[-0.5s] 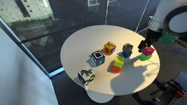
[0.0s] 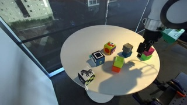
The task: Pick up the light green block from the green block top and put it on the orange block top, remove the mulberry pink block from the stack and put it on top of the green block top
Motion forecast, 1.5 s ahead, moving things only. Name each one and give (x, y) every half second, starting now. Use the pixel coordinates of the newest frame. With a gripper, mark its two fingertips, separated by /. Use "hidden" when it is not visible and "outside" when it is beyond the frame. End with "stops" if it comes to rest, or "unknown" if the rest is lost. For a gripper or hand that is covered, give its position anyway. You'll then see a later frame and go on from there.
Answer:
gripper: (147, 51)/(139, 57) (150, 45)/(143, 51) (155, 39)/(146, 45) (158, 33)/(148, 39)

